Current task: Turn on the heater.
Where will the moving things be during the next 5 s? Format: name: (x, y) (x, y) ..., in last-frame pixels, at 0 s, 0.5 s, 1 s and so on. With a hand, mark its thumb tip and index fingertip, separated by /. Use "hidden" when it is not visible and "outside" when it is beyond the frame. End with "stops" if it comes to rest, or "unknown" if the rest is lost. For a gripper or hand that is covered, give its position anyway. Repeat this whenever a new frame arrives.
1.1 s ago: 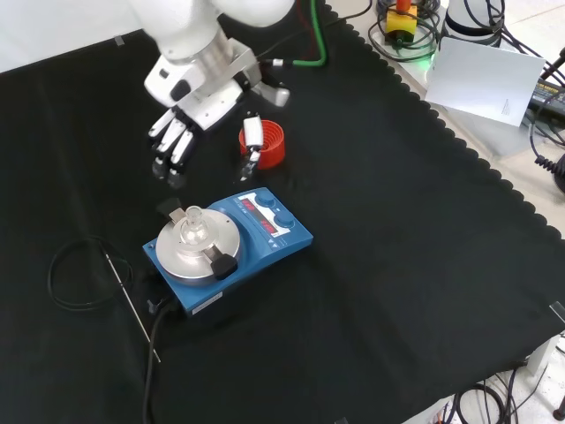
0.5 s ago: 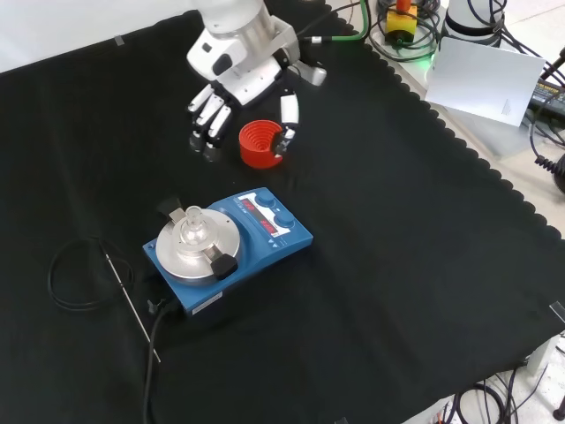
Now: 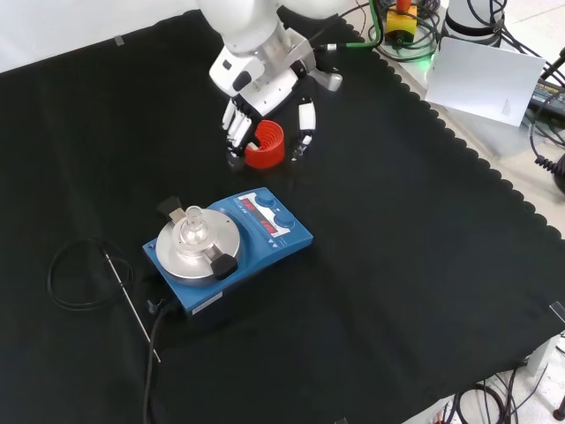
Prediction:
white and black robot hand: (294, 160)/(237, 167) (298, 165)/(240, 177) (299, 162)/(257, 184) (308, 164)/(267, 190) (316, 167)/(276, 196) (324, 170)/(286, 201) (322, 173)/(285, 206) (320, 176)/(283, 210) (318, 179)/(282, 214) stops

